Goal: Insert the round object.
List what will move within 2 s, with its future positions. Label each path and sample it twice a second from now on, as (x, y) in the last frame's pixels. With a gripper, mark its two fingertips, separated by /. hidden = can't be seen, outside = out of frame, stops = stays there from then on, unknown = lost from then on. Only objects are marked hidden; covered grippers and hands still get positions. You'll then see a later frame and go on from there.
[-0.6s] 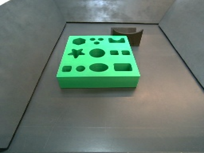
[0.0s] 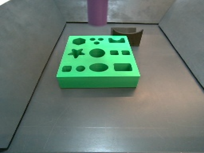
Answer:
purple cylinder: (98, 4) (96, 21) (94, 30) (92, 38) (91, 43)
green block with shaped holes: (98, 62) (98, 62) (96, 62) (93, 61) (92, 61)
robot gripper: outside (86, 18)/(107, 17) (84, 27)/(104, 27) (82, 37)/(101, 36) (81, 42)/(99, 42)

